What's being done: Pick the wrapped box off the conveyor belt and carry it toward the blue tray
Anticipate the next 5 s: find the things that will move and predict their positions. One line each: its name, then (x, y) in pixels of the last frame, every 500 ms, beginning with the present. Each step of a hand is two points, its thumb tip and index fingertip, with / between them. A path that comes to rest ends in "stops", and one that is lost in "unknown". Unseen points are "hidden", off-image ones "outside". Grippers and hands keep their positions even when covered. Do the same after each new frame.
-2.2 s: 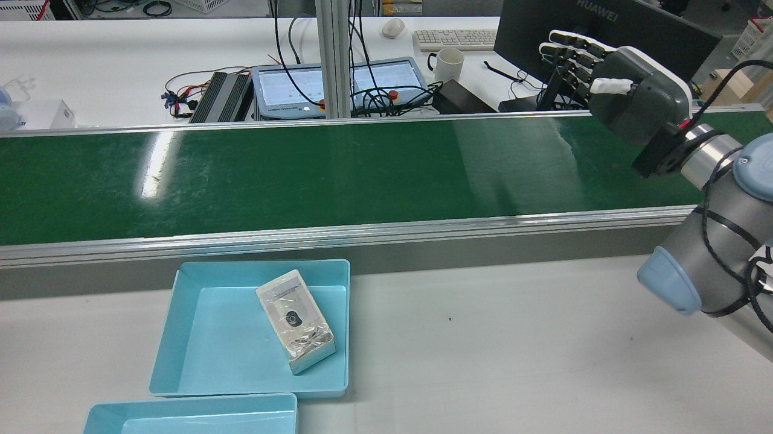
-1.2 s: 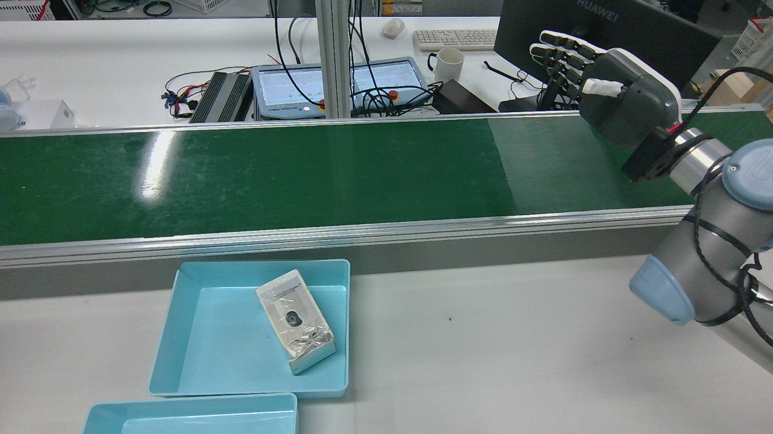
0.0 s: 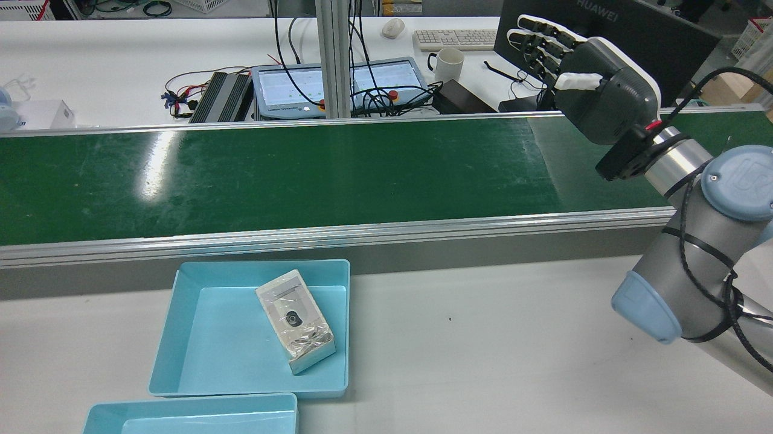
white plastic-wrapped box: hidden (1, 171) (8, 174) (17, 168) (28, 160) (42, 154) (56, 149) (77, 148) (99, 147) (122, 146) (146, 145)
five-fingered robot hand: (557, 83)/(508, 34) (550, 90)/(503, 42) (540, 89)/(499, 42) (532, 91)/(498, 49) (525, 97)/(499, 56) (516, 102)/(499, 60) (507, 107)/(499, 64) (500, 107)/(487, 67) (496, 108)/(478, 69) stops

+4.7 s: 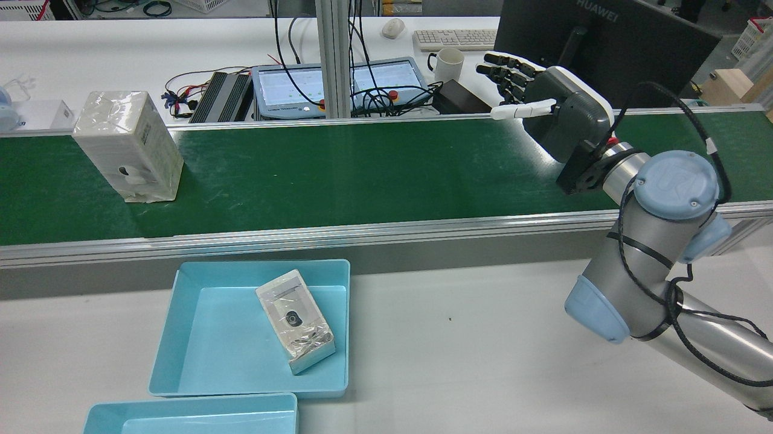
white plastic-wrapped box: (129, 146) (154, 145) (178, 144) (202, 143) (226, 142) (251, 141) (272, 140) (295, 140) (318, 139) (341, 138) (365, 136)
five-fingered robot hand: (492, 113)/(477, 69) (499, 112)/(477, 70) (489, 120)/(467, 77) (479, 126)/(461, 80) (473, 128)/(462, 73) (468, 137)/(461, 83) (467, 135)/(459, 83) (467, 139)/(457, 85) (458, 145)/(450, 90) (450, 150)/(443, 95) (411, 169)/(408, 109)

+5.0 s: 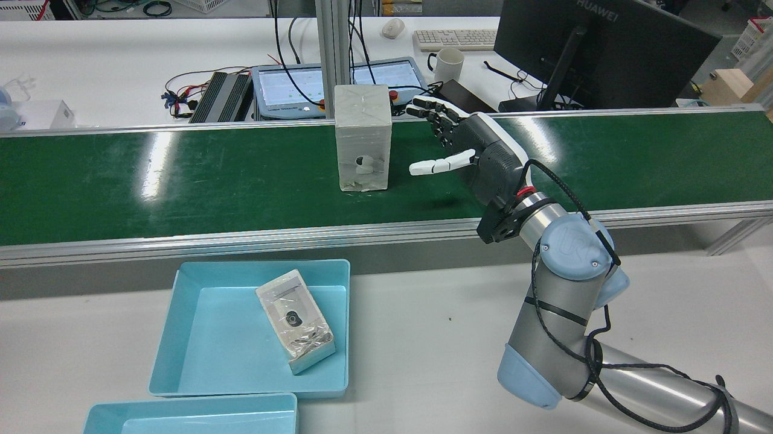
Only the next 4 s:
white plastic-wrapped box: (364, 136) (387, 136) (399, 134) (404, 117) (395, 116) (303, 207) (246, 253) (229, 295) (226, 333)
five-fingered robot hand: (411, 170)/(407, 110) (412, 160)/(415, 97) (386, 149)/(398, 92) (392, 132)/(404, 76) (384, 132)/(397, 75) (296, 233)/(306, 160) (235, 270)/(247, 203) (230, 271)/(229, 200) (240, 282)/(225, 195)

